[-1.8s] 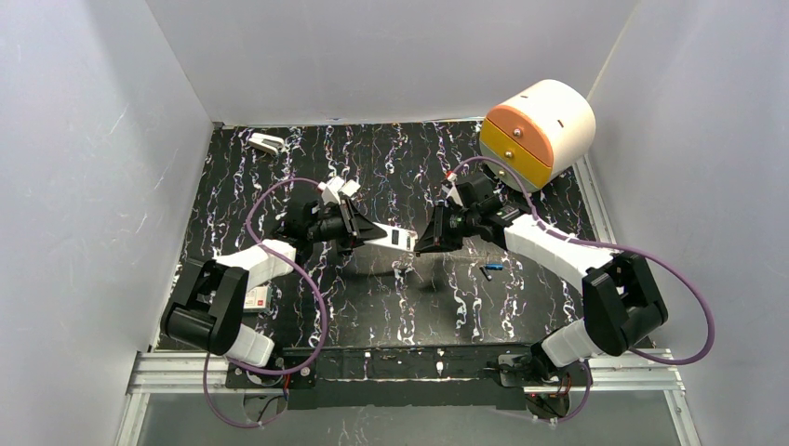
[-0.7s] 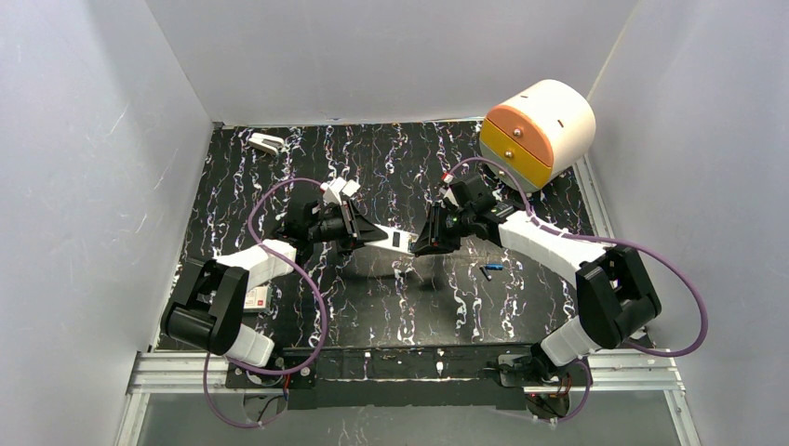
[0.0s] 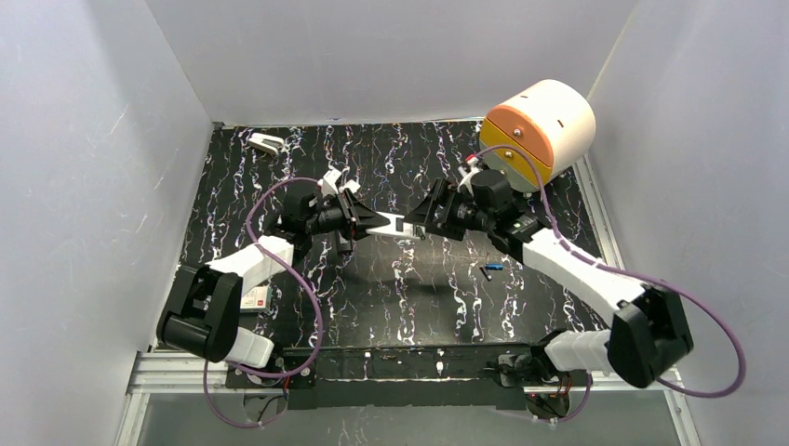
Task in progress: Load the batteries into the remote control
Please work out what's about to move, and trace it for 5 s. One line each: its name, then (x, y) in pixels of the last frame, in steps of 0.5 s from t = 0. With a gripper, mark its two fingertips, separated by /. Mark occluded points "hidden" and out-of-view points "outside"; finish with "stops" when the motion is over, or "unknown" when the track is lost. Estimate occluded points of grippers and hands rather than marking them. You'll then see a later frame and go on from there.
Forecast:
white remote control: (392, 224) (394, 194) (397, 184) (396, 184) (395, 181) (393, 181) (390, 189) (389, 194) (388, 199) (386, 206) (384, 205)
left gripper: (391, 221)/(386, 228) (390, 189)/(386, 196) (390, 180)/(386, 187) (390, 180)/(386, 187) (389, 178)/(385, 185) (386, 179)/(383, 186) (383, 186)/(380, 194) (383, 190)/(380, 198) (382, 195)/(379, 202) (381, 203)/(377, 210) (380, 201)/(376, 208)
right gripper: (404, 218)/(425, 230) (423, 180)/(442, 202) (424, 173)/(438, 189) (420, 177)/(430, 189) (418, 174)/(427, 187) (420, 175)/(427, 186) (423, 184)/(426, 190) (416, 194)/(418, 199) (412, 199)/(415, 204) (400, 212)/(403, 217) (391, 207)/(395, 214)

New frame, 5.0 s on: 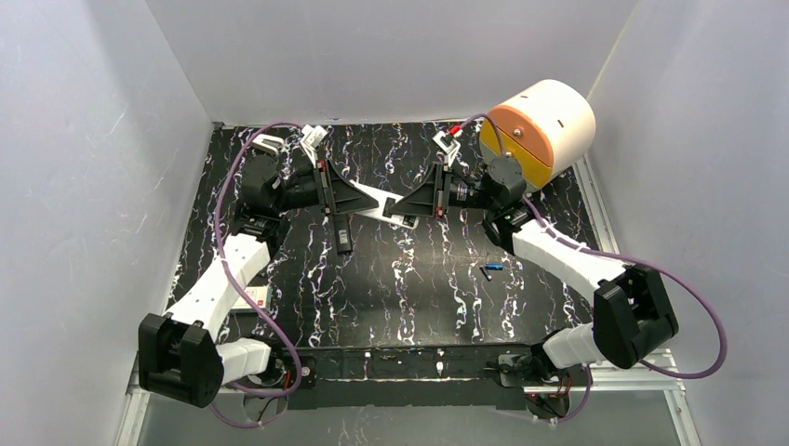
white remote control: (383, 205) (381, 185) (362, 193) (351, 194) (318, 198) (308, 215) (298, 230) stops
white battery cover: hidden hidden hidden hidden (350, 189) hidden hidden hidden hidden (366, 192) hidden
left gripper: (380, 201)/(376, 208) (374, 174)/(369, 181) (363, 177)/(356, 185) (351, 179)/(343, 192) (317, 184)/(307, 206) (308, 201)/(297, 222) (300, 217)/(288, 237) stops
right gripper: (391, 207)/(394, 213) (383, 187)/(388, 194) (370, 192)/(375, 199) (376, 183)/(381, 190) (371, 164)/(383, 177) (351, 179)/(366, 187) (331, 193)/(351, 197) (342, 199)/(357, 201) (360, 207)/(368, 207) (368, 198)/(373, 202) (369, 210)/(377, 213)

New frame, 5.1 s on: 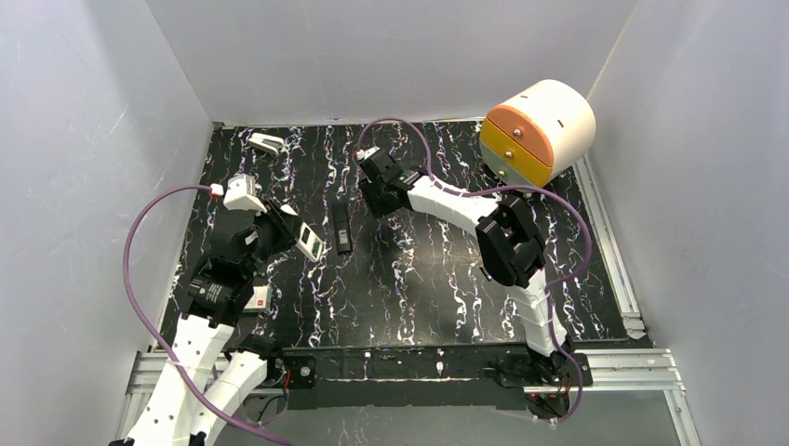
white remote control: (302, 233) (302, 233) (303, 234) (304, 236) (304, 236) (304, 237) (306, 235) (312, 231) (312, 231) (313, 230) (322, 223)
white battery cover: hidden (365, 195) hidden hidden hidden hidden hidden (411, 254) (413, 264) (411, 268) (397, 223)
left gripper: (303, 219)/(292, 240) (303, 219)/(292, 240) (304, 221)/(293, 242) (305, 222)/(294, 243) (305, 223)/(294, 244) (306, 223)/(295, 244) (307, 222)/(296, 243) (313, 219)/(302, 239) (313, 218)/(302, 238) (314, 217)/(303, 237) (320, 210)/(309, 229)
right gripper: (369, 212)/(377, 216) (369, 206)/(377, 212) (358, 207)/(366, 210) (354, 205)/(361, 207) (357, 201)/(365, 203) (361, 199)/(368, 200) (371, 212)/(379, 213) (403, 251)/(411, 247) (405, 262)/(414, 257) (403, 265)/(413, 260) (396, 215)/(402, 219)

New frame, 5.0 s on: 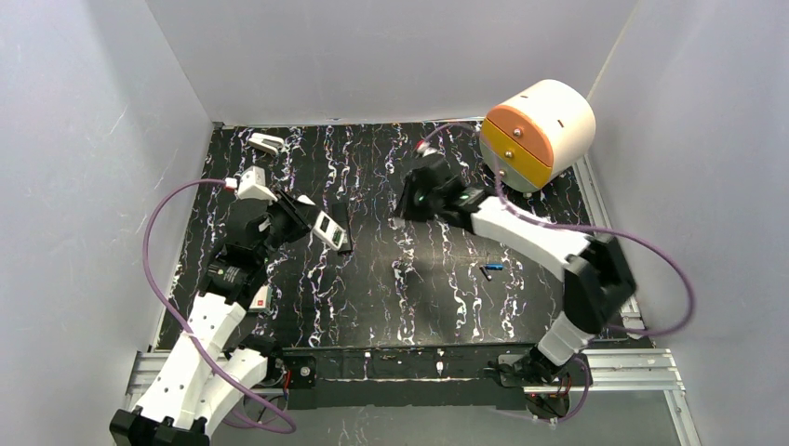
white remote control: (322, 223) (344, 195) (349, 173) (354, 166) stops
white battery cover: (397, 222) (379, 162) (375, 147) (375, 148) (368, 159) (370, 160) stops
left gripper: (320, 209)/(309, 229) (340, 181)/(330, 199) (343, 158)/(333, 174) (348, 152)/(338, 168) stops
right gripper: (396, 214)/(402, 218) (380, 159)/(382, 164) (376, 144)/(379, 149) (376, 147)/(378, 151) (366, 157)/(370, 163) (369, 159)/(372, 165) (372, 157)/(375, 163) (372, 157)/(376, 163) (372, 158)/(376, 165) stops

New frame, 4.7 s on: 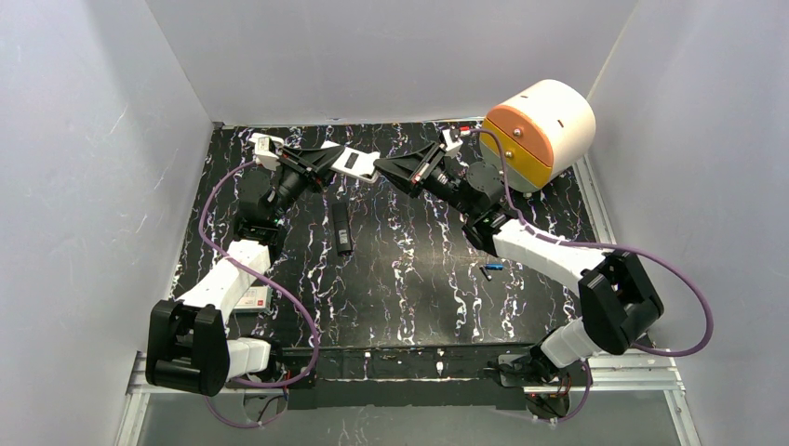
white battery cover: (374, 160) (374, 165) (375, 169) (375, 172) (376, 174) stops
right gripper: (374, 161)/(377, 166) (378, 163)/(381, 171) (382, 164)/(385, 175) (379, 167)/(383, 180) (375, 170)/(380, 185) stops

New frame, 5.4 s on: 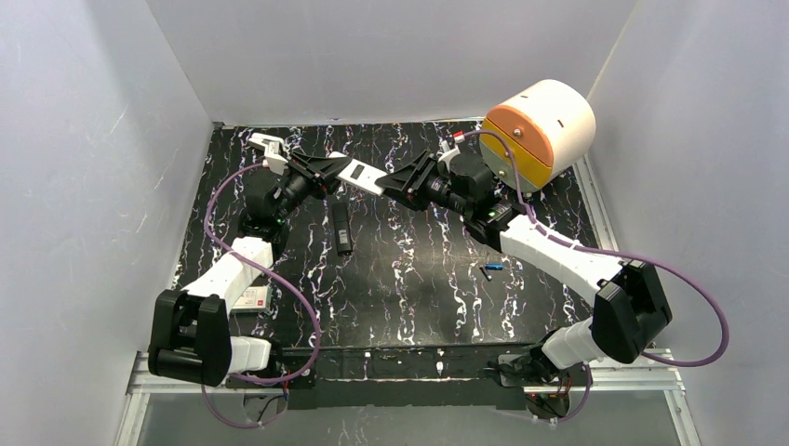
right gripper: (376, 180)/(383, 192) (379, 179)/(385, 188) (382, 176)/(385, 182) (378, 171)/(382, 177) (376, 169)/(379, 176) (373, 170)/(377, 177) (371, 171)/(375, 177) (369, 170)/(373, 177) (367, 169)/(372, 178) (367, 170)/(373, 181) (365, 172)/(374, 185)

